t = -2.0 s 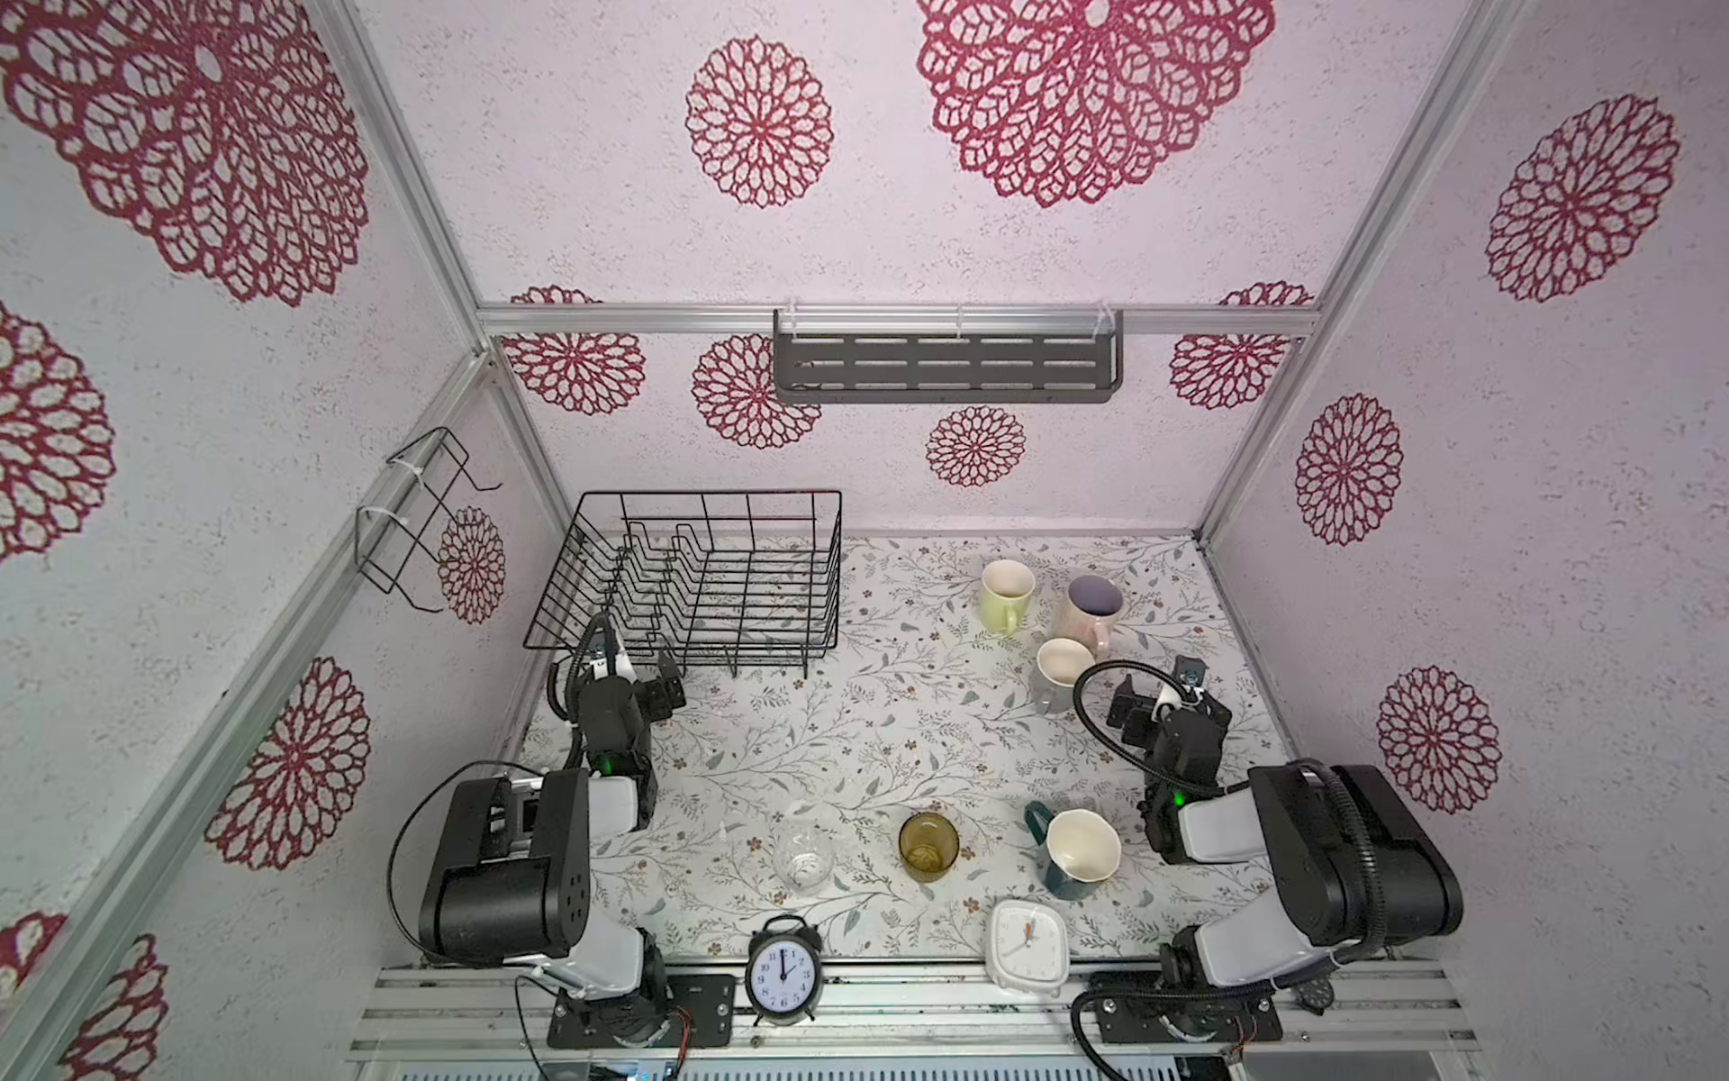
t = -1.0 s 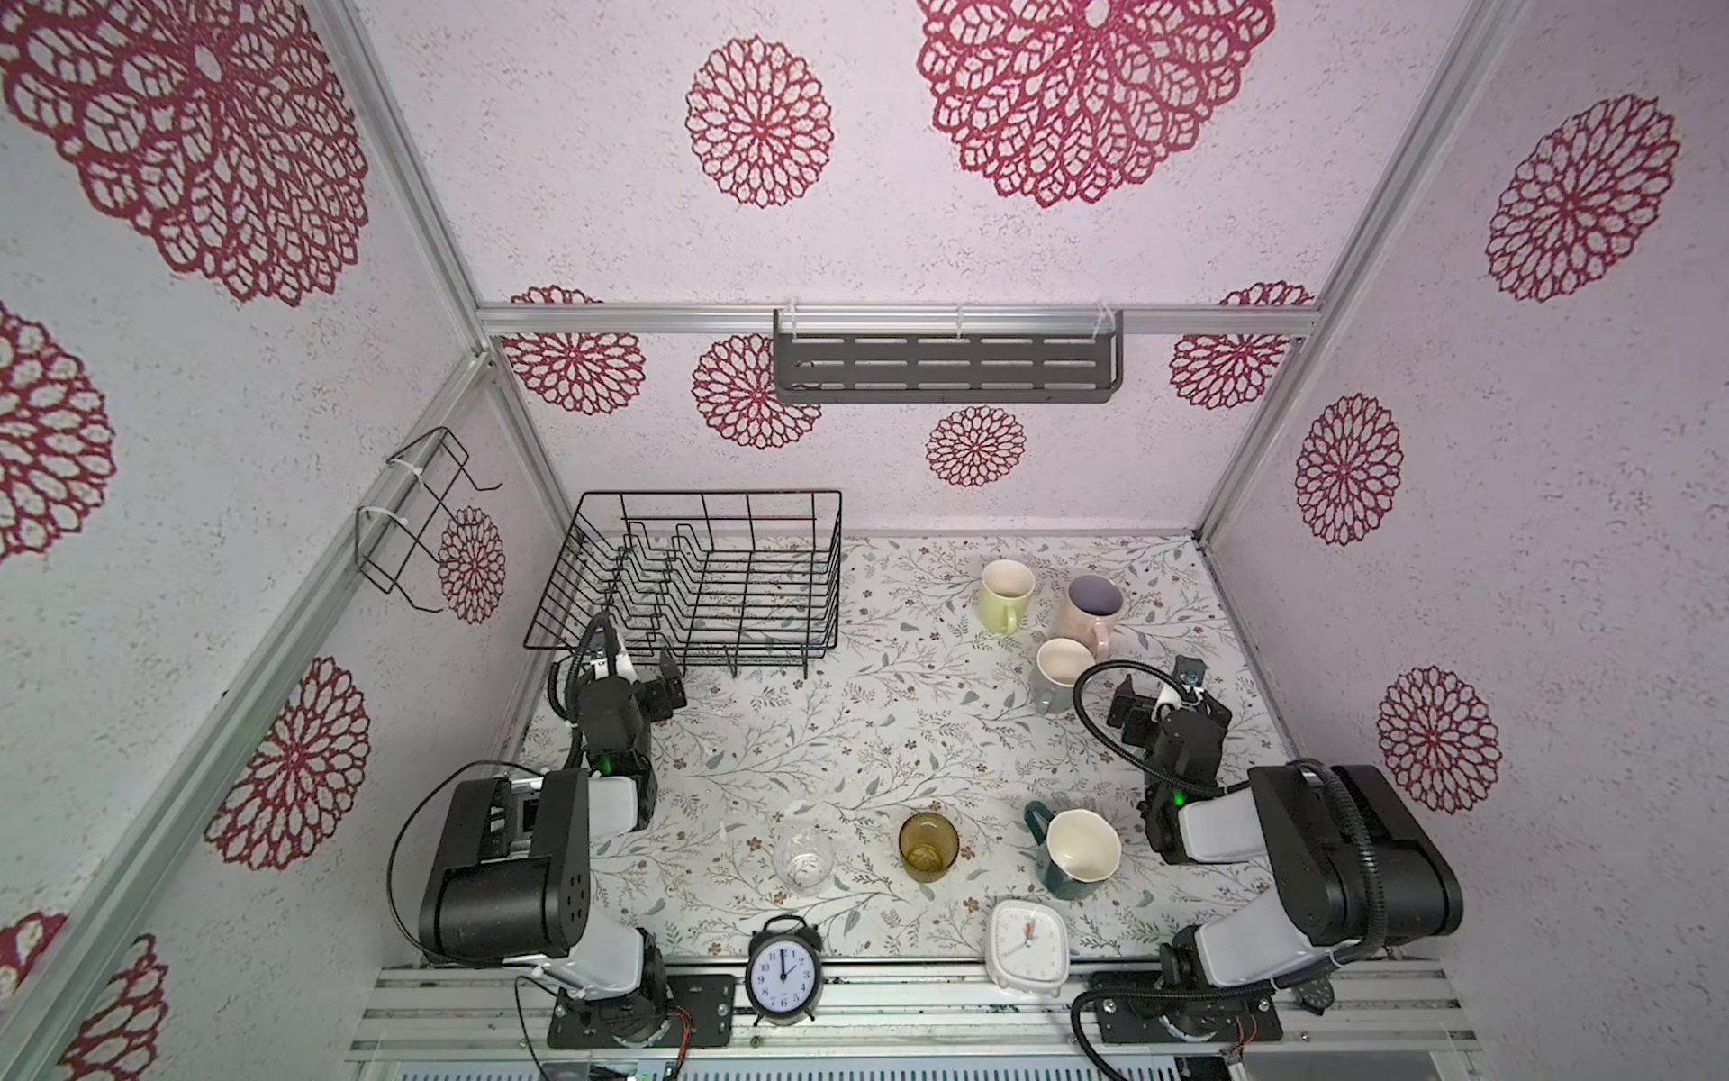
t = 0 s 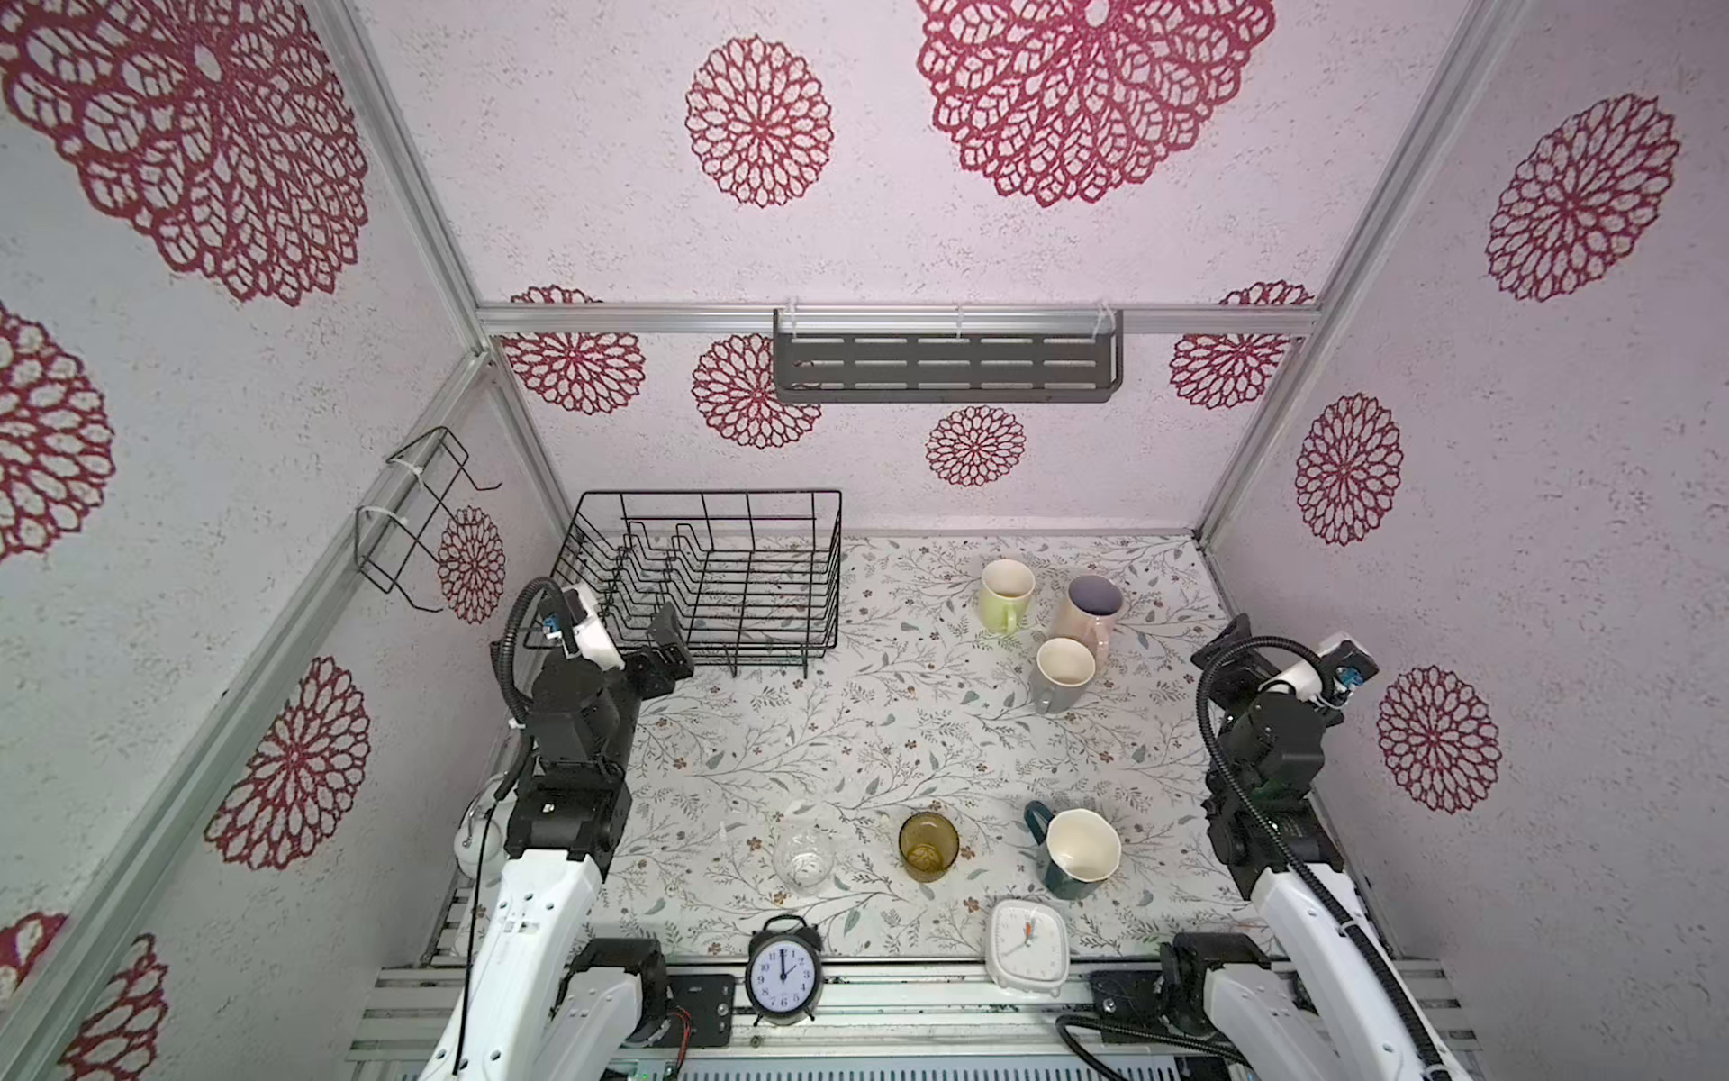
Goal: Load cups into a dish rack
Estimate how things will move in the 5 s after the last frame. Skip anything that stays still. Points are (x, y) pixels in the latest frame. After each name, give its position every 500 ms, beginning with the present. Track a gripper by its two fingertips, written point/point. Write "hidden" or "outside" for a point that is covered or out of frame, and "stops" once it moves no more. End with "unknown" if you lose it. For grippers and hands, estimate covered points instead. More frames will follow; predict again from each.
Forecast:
black wire dish rack: (694, 581) (694, 581) (696, 581) (700, 581) (718, 586) (761, 603) (795, 628) (810, 646) (824, 661) (835, 667) (846, 673)
robot's left gripper: (599, 630)/(673, 609) (655, 708)/(718, 679) (624, 733)/(694, 700) (636, 744)/(707, 717) (640, 743)/(710, 716) (631, 739)/(702, 710) (623, 722)/(694, 693) (627, 723)/(699, 695) (635, 726)/(706, 699) (657, 735)/(723, 703) (685, 736)/(750, 707)
robot's right gripper: (1231, 619)/(1296, 670) (1007, 600)/(1065, 617) (834, 620)/(890, 619) (818, 623)/(853, 621) (846, 616)/(850, 616) (907, 646)/(911, 647) (936, 676)/(940, 676) (962, 694)/(967, 694) (977, 713)/(983, 713) (996, 733)/(1020, 732) (1007, 698)/(1042, 699)

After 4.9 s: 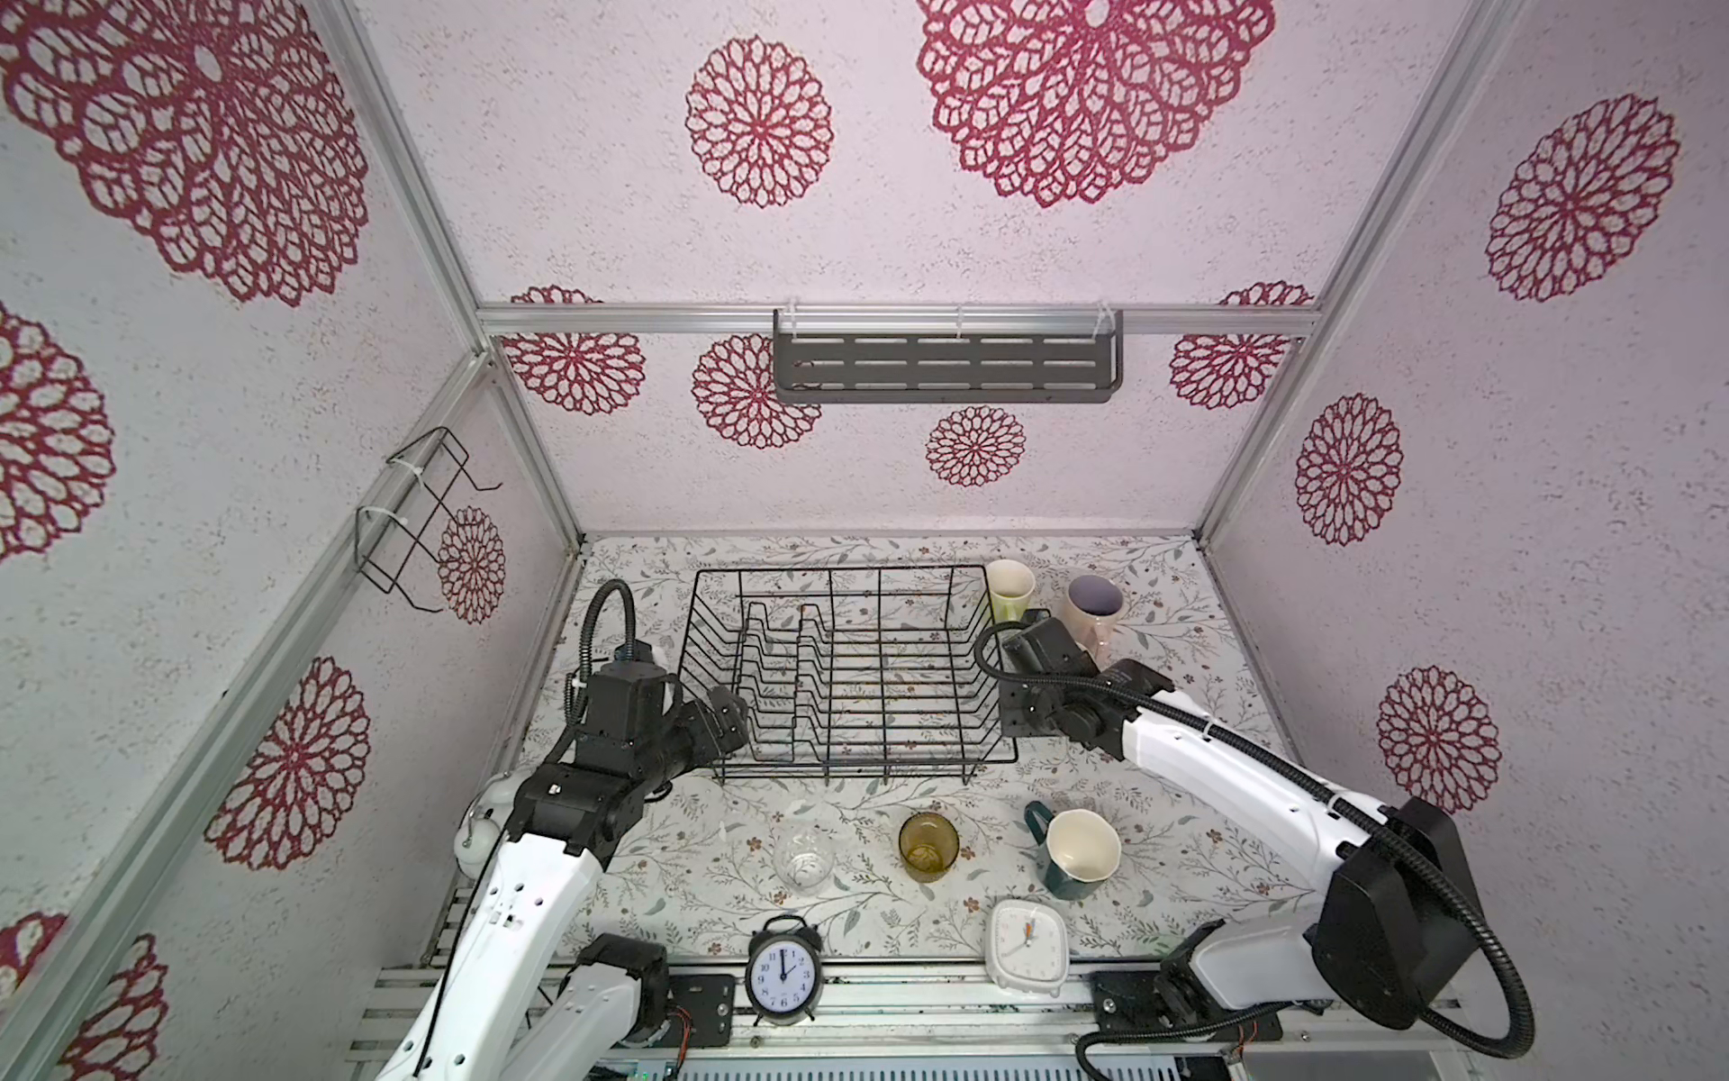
grey mug: hidden hidden hidden hidden hidden hidden (1051, 592) (994, 599) (929, 609) (900, 617) (889, 617)
robot's left gripper: (681, 736)/(746, 706) (704, 733)/(770, 709) (709, 736)/(777, 713) (707, 736)/(775, 713) (708, 733)/(776, 710) (717, 721)/(784, 696) (795, 677)/(846, 661) (855, 643)/(887, 653) (873, 627)/(893, 635) (885, 604)/(895, 604) (889, 613)/(900, 606)
robot's right gripper: (1004, 708)/(1039, 707) (1042, 666)/(1086, 680) (1036, 689)/(1075, 705) (1044, 697)/(1065, 706) (1064, 707)/(1073, 711) (1092, 685)/(1103, 688) (1065, 640)/(1074, 642) (990, 633)/(995, 631) (930, 656)/(929, 653) (896, 671)/(894, 669) (882, 662)/(881, 661)

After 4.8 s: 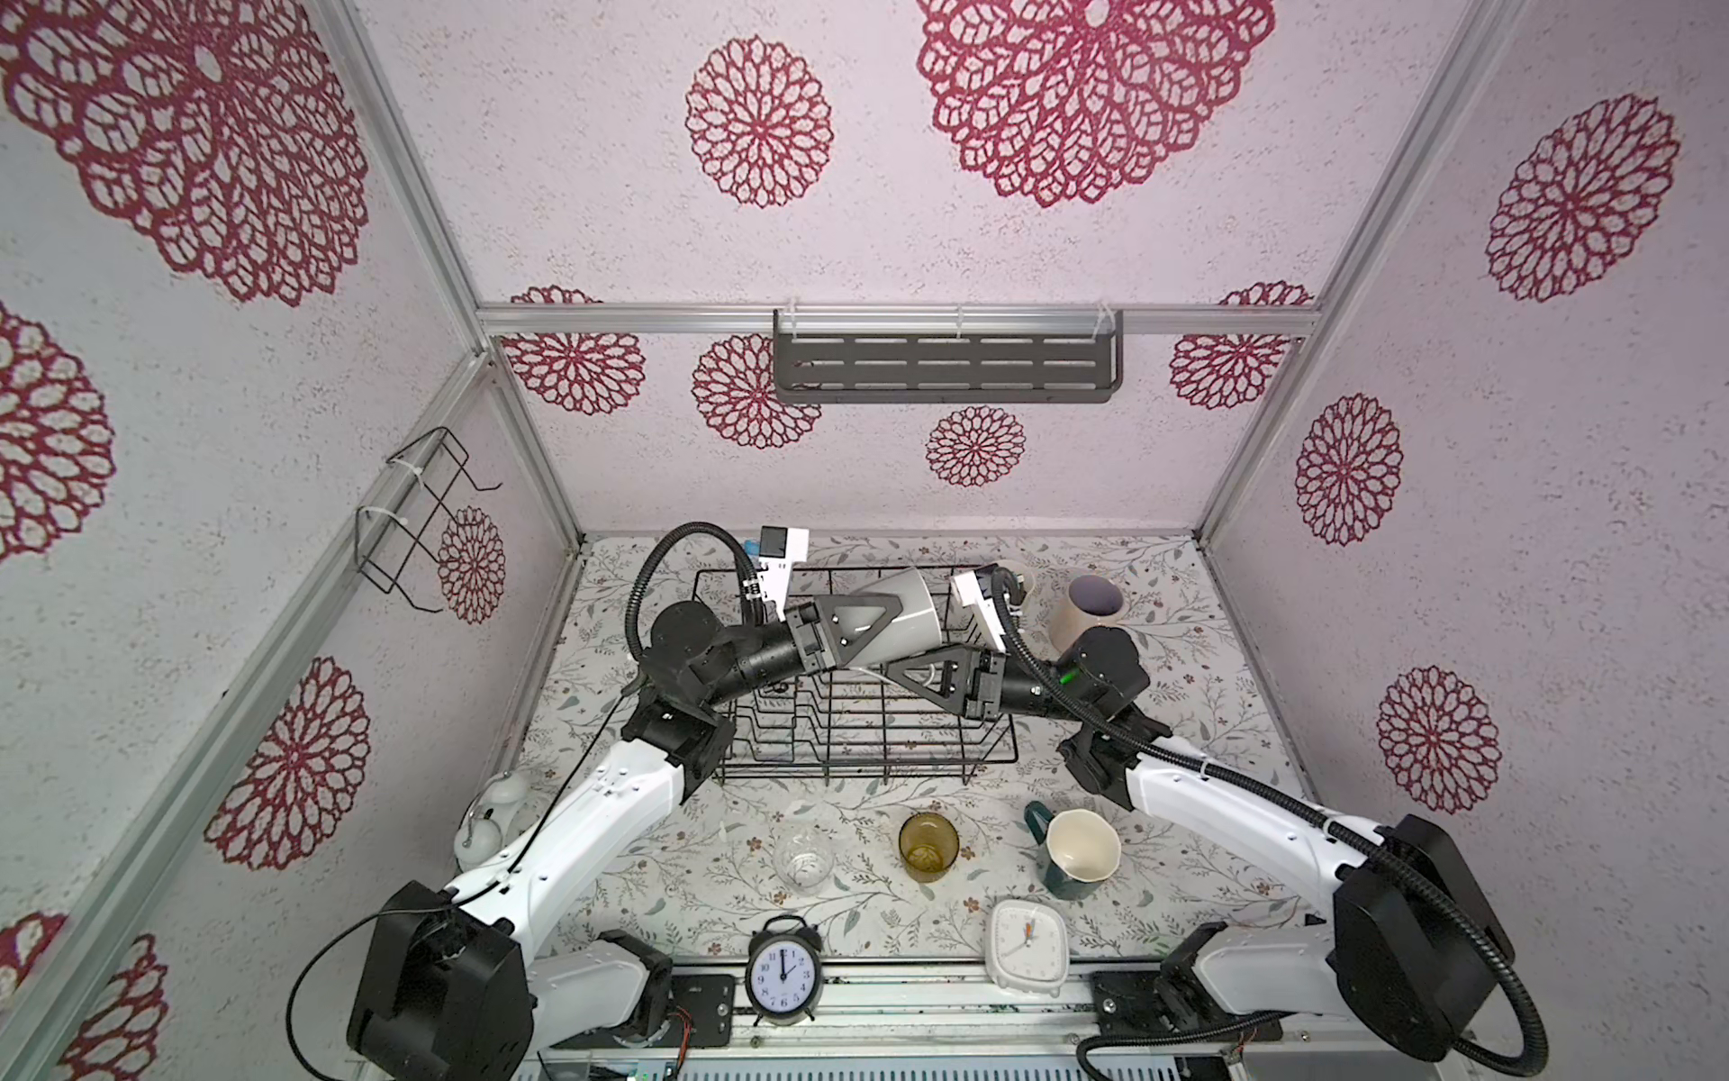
grey mug: (891, 619) (886, 615) (882, 613) (865, 617) (844, 636) (841, 668) (854, 699) (861, 713) stops
robot's left gripper: (886, 607)/(898, 603) (888, 620)/(897, 615) (885, 624)/(896, 619) (858, 628)/(881, 615) (818, 645)/(864, 629) (813, 676)/(869, 679) (823, 704)/(877, 721) (830, 716)/(882, 737) (831, 729)/(881, 753) (827, 725)/(878, 752) (831, 700)/(889, 729)
robot's right gripper: (887, 671)/(886, 670) (880, 664)/(880, 662) (880, 666)/(879, 663) (895, 654)/(903, 649) (953, 640)/(993, 642) (998, 633)/(1043, 645) (1011, 635)/(1056, 649) (1019, 643)/(1064, 658) (1021, 647)/(1066, 663) stops

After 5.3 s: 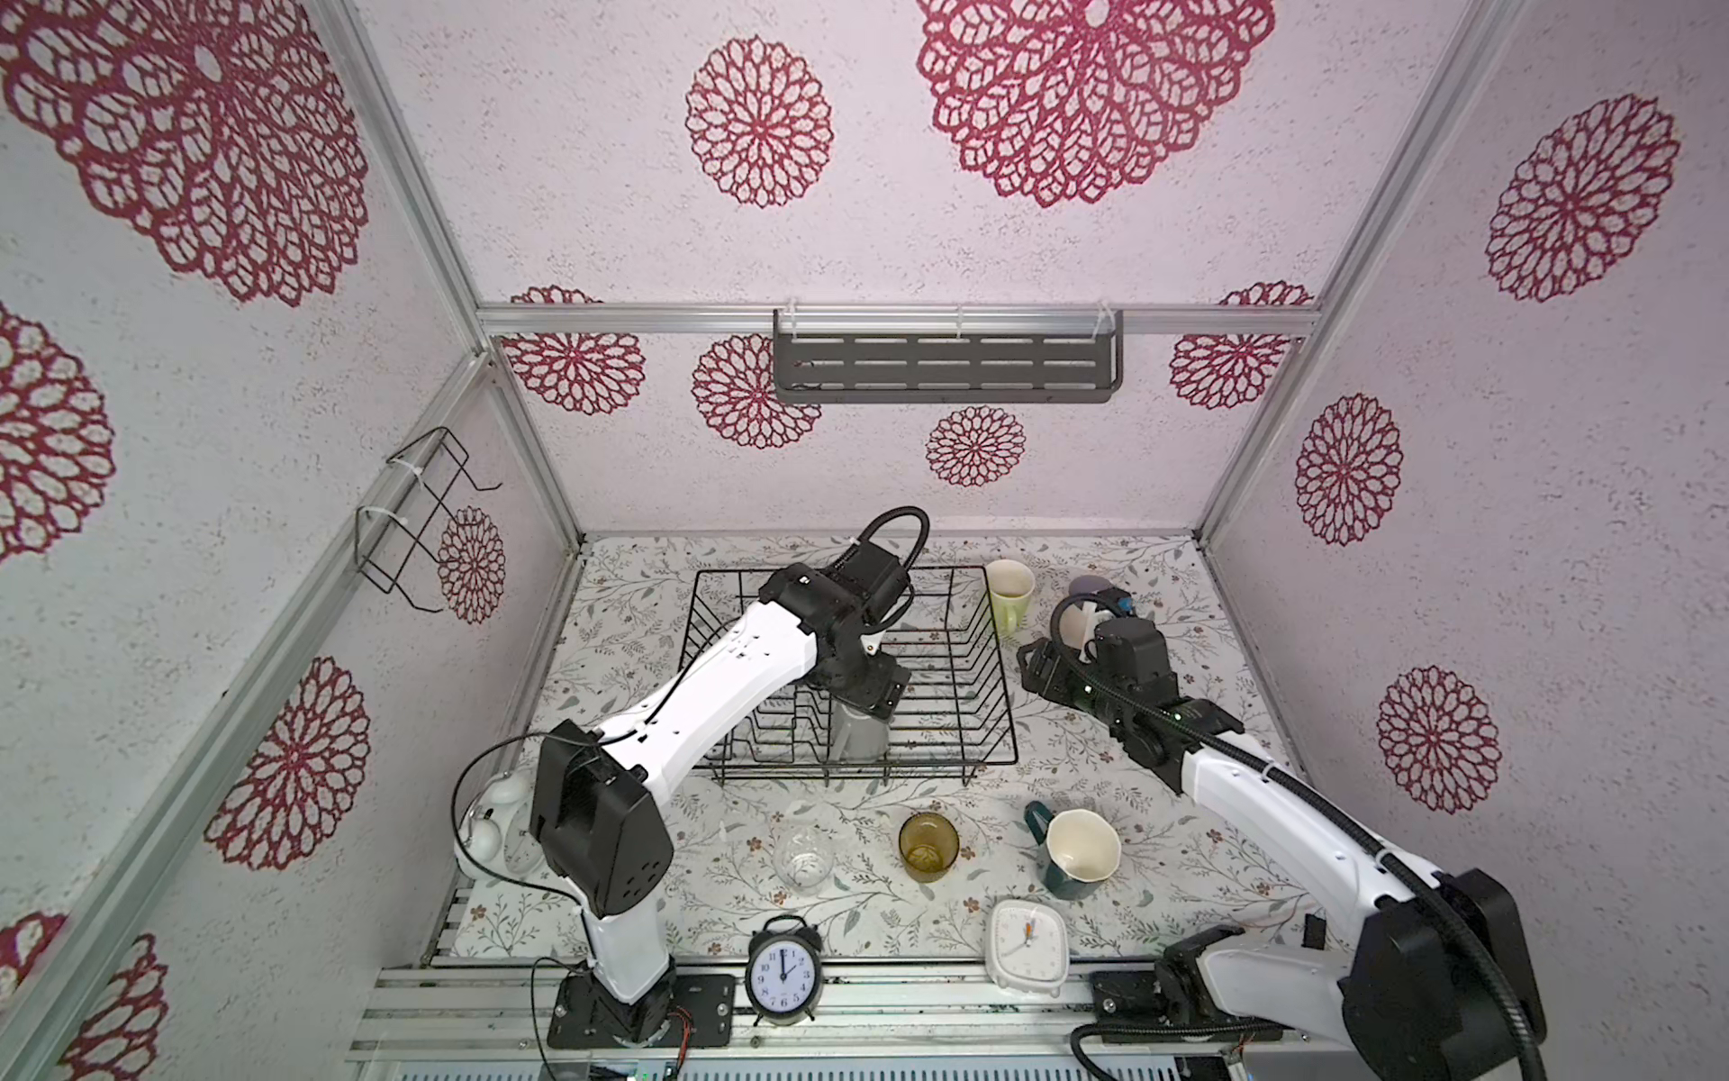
light green mug: (1005, 597) (1005, 597) (1005, 597) (1005, 597) (1005, 597) (1005, 597) (1008, 601) (1020, 629) (1030, 665) stops
robot's left gripper: (827, 680)/(889, 708) (779, 694)/(851, 716) (743, 737)/(817, 749) (730, 747)/(805, 755) (741, 744)/(815, 748) (755, 742)/(828, 744) (758, 742)/(830, 744) (766, 737)/(837, 739) stops
robot's right gripper: (1020, 653)/(1066, 669) (1000, 646)/(1042, 654) (1007, 635)/(1053, 637) (1011, 625)/(1043, 628) (1002, 610)/(1029, 611) (1000, 621)/(1024, 621) (1011, 622)/(1020, 622) (1031, 666)/(1040, 666) (1034, 699)/(1054, 697) stops

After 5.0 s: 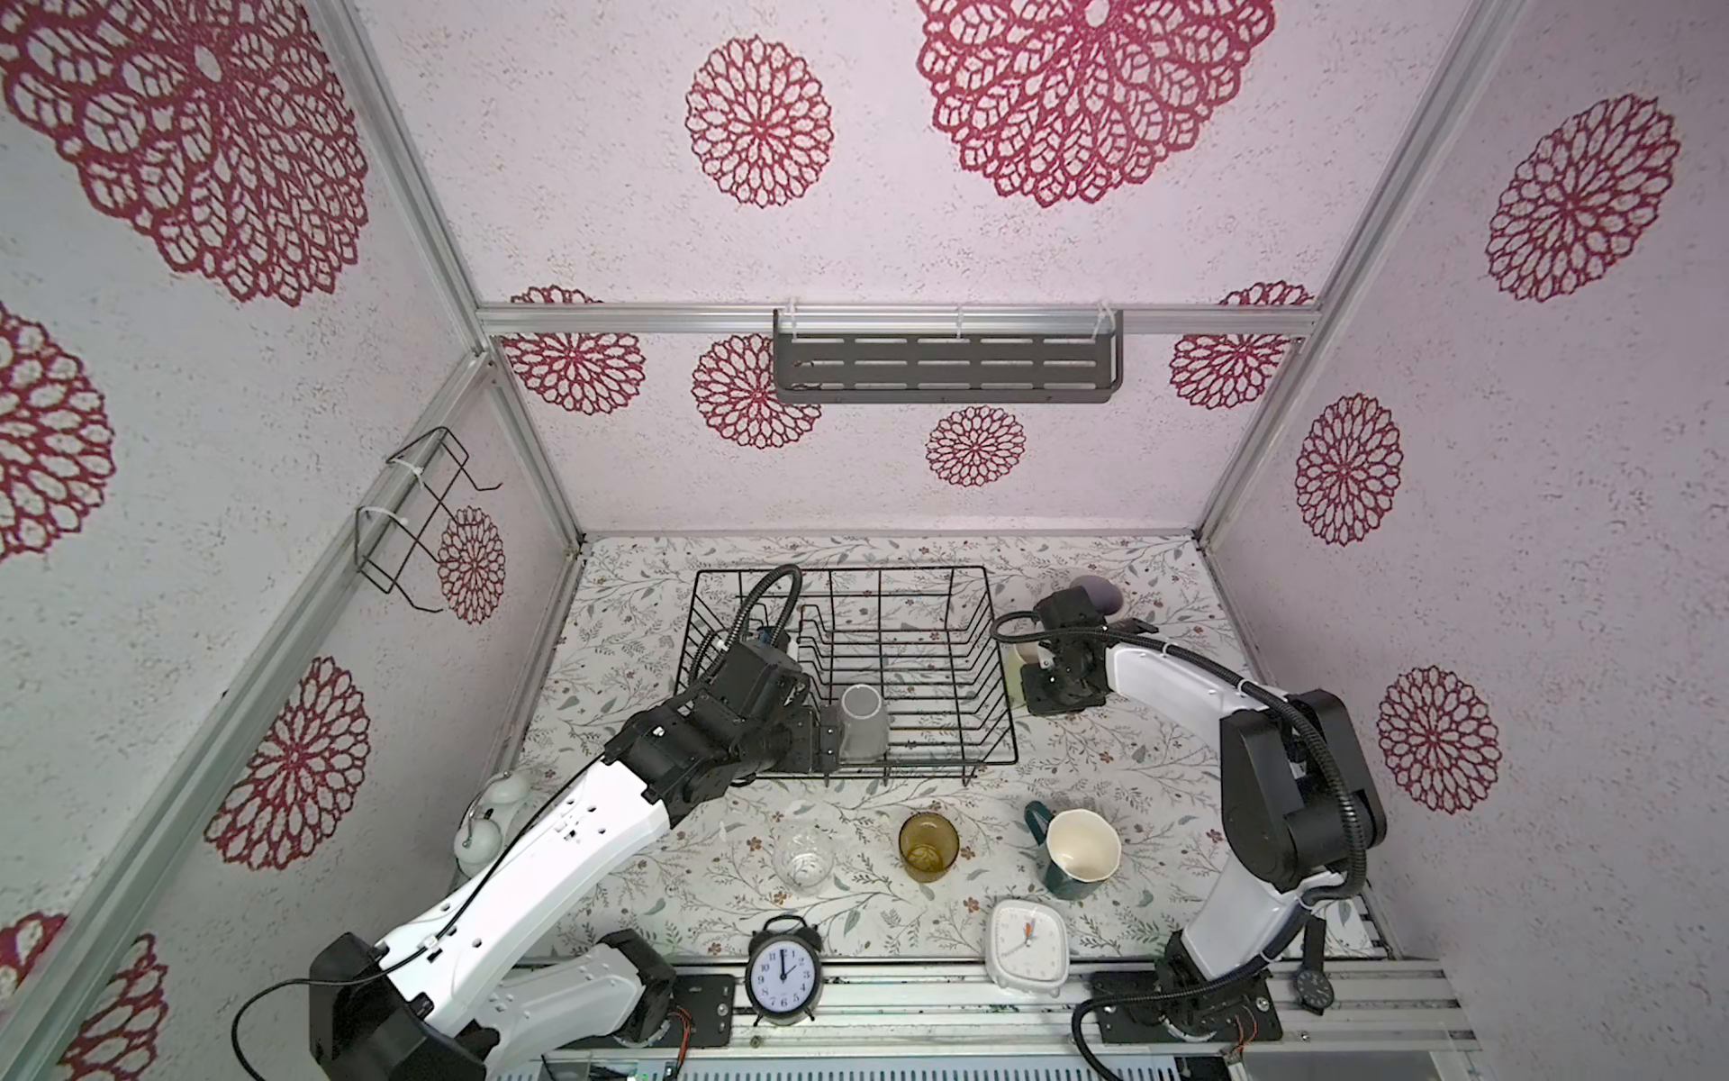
light green mug: (1029, 668) (1046, 649) (1048, 562) (986, 536) (901, 543) (870, 560) (847, 588) (836, 603) (835, 608) (837, 619) (841, 623)
robot's left gripper: (770, 729)/(841, 731) (773, 715)/(843, 714) (817, 702)/(878, 704) (854, 657)/(901, 674) (826, 626)/(857, 627) (820, 612)/(841, 603) (817, 609)/(837, 593) (820, 604)/(836, 583) (824, 604)/(839, 582) (810, 621)/(837, 595) (807, 623)/(845, 595)
robot's right gripper: (1037, 703)/(1046, 702) (1052, 680)/(1062, 680) (1048, 601)/(1058, 602) (1003, 565)/(1007, 565) (904, 590)/(903, 592) (881, 602)/(879, 604) (855, 630)/(853, 632) (848, 649)/(845, 651) (851, 643)/(848, 646) (896, 618)/(892, 628) (924, 615)/(924, 627)

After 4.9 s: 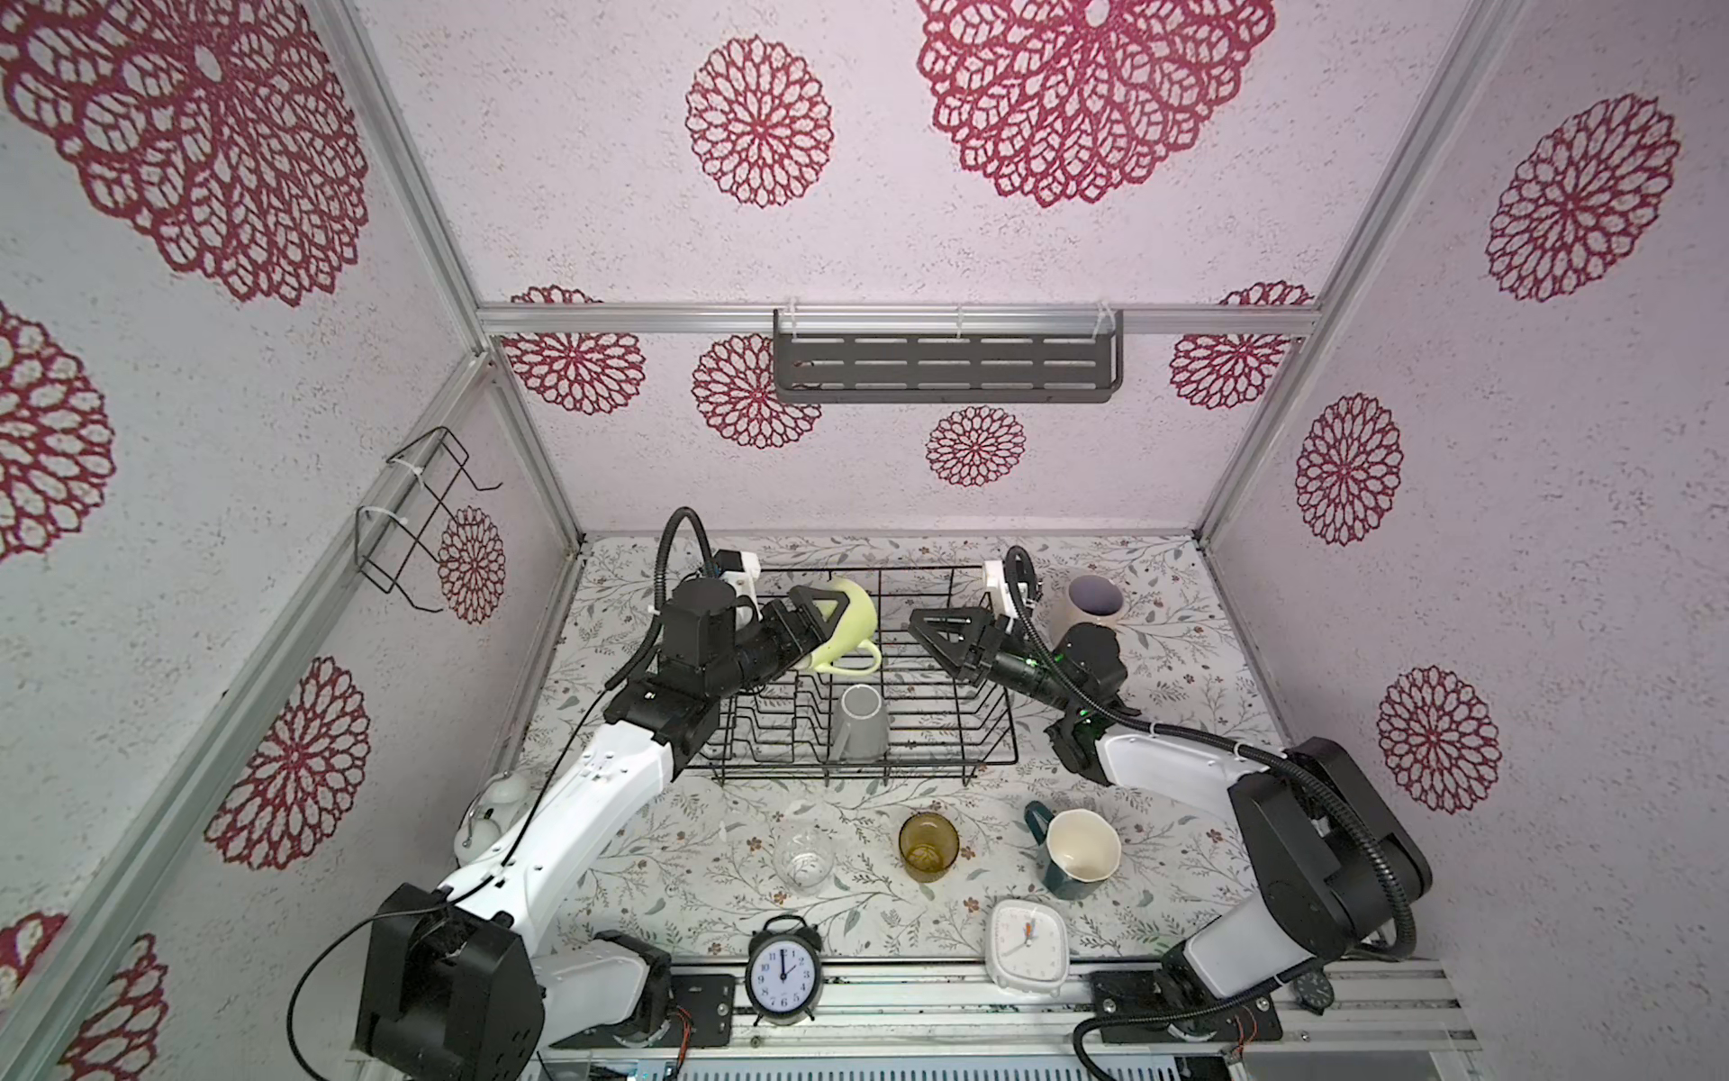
robot's left gripper: (809, 627)/(843, 598) (811, 613)/(854, 586) (812, 609)/(860, 585) (819, 627)/(871, 616) (821, 628)/(873, 623) (823, 629)/(875, 626) (826, 622)/(878, 621) (826, 604)/(886, 605) (821, 603)/(880, 607) (806, 603)/(872, 603) (755, 700)/(818, 692)
robot's right gripper: (913, 615)/(911, 626) (950, 619)/(962, 627) (972, 630)/(988, 639) (992, 633)/(1009, 643) (993, 634)/(1011, 645) (995, 638)/(1012, 649) (994, 639)/(1012, 651) (994, 644)/(1013, 656) (994, 645)/(1013, 658) (971, 652)/(994, 657) (908, 727)/(934, 717)

